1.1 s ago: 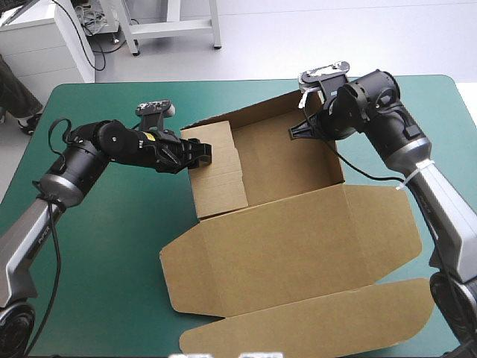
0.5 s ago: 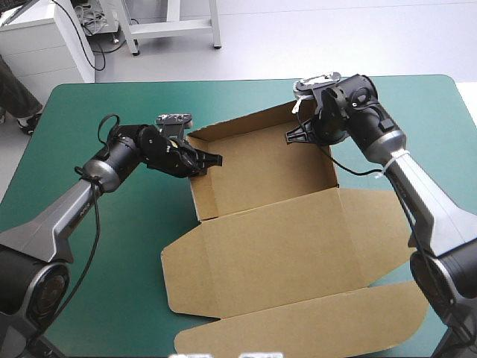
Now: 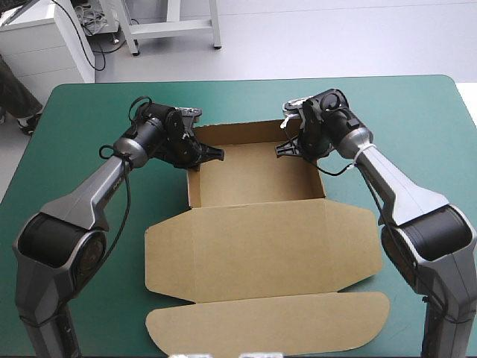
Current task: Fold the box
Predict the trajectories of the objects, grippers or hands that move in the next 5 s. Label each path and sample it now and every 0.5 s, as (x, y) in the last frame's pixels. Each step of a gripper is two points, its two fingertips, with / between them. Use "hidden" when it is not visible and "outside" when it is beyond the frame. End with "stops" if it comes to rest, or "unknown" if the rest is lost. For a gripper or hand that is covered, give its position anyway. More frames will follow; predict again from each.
brown cardboard box: (264, 244) (263, 238) (274, 237) (283, 237) (285, 236) (285, 236) (285, 236) (285, 236) (285, 236) (313, 225) (362, 214)
left gripper: (198, 167)/(193, 168) (200, 169)/(195, 169) (215, 170)/(195, 168) (224, 172)/(194, 168) (220, 163)/(190, 161) (211, 138)/(183, 139) (191, 120)/(171, 114) (128, 221)/(129, 178) (109, 328)/(107, 266) (112, 355)/(105, 290) (111, 356)/(103, 291)
right gripper: (309, 160)/(315, 158) (305, 159)/(311, 157) (305, 161)/(325, 156) (307, 161)/(336, 154) (311, 153)/(338, 146) (314, 139)/(342, 133) (316, 130)/(344, 125) (312, 143)/(338, 138) (315, 151)/(330, 147) (356, 146)/(363, 145) (420, 147)/(426, 148)

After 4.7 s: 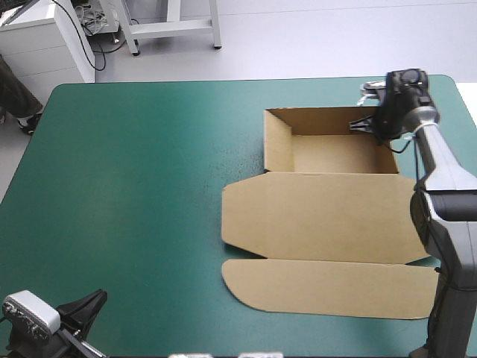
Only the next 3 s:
brown cardboard box: (332, 217) (382, 212) (402, 210) stops
right gripper: (380, 143)/(388, 142) (447, 150)/(452, 152) (476, 146)/(476, 151) outside (411, 228)/(422, 176) (403, 326)/(420, 266) (390, 351)/(407, 292)

